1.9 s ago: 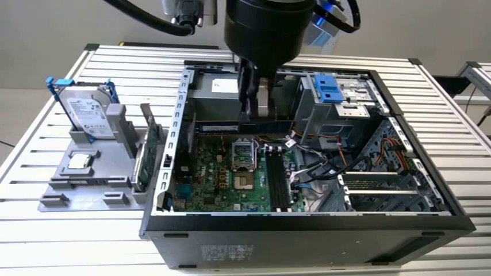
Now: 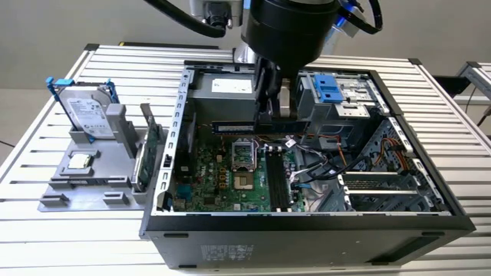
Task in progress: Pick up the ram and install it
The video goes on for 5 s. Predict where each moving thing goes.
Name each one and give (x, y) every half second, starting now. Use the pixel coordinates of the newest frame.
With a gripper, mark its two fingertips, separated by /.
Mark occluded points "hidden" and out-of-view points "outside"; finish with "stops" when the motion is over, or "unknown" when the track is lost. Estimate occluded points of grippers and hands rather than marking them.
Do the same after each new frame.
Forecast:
RAM module: (260, 128) (264, 128) (268, 128) (272, 128) (275, 128) (278, 128) (280, 128) (284, 128) (289, 129) (293, 129) (294, 129)
gripper: (261, 127)/(261, 127) (265, 127)/(265, 127) (268, 127)/(268, 127) (272, 127)/(272, 127) (276, 127)/(276, 127) (279, 127)/(279, 127) (281, 127)/(281, 127) (288, 127)/(288, 127) (292, 127)/(292, 127) stops

